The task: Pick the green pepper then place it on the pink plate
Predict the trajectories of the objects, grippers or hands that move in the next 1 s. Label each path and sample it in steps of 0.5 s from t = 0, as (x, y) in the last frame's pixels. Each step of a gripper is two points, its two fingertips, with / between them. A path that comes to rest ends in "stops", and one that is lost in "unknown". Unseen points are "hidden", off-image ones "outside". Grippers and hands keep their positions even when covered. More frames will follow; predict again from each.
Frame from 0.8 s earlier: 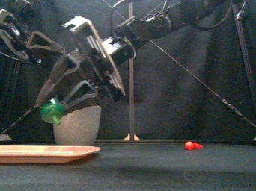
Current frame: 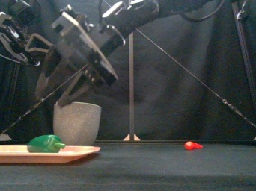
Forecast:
right gripper: (39, 100)/(60, 106) (83, 76)/(94, 85) (115, 46)/(116, 60)

